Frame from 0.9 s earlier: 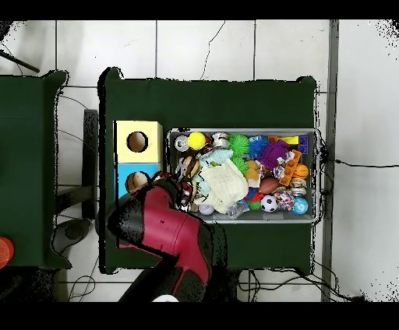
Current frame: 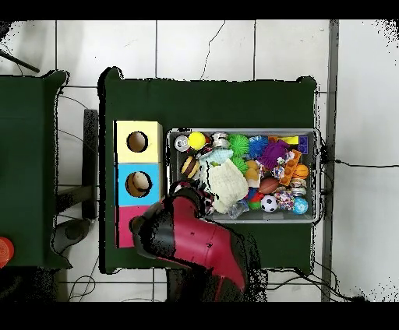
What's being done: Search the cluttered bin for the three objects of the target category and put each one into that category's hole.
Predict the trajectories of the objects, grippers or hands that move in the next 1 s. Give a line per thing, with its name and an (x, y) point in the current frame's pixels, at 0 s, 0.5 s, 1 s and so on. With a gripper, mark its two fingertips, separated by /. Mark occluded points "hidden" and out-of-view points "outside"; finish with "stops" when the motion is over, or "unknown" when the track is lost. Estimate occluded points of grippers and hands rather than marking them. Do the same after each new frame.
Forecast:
robot gripper: (199, 174)/(213, 197) (172, 167)/(178, 187) (164, 167)/(168, 184)

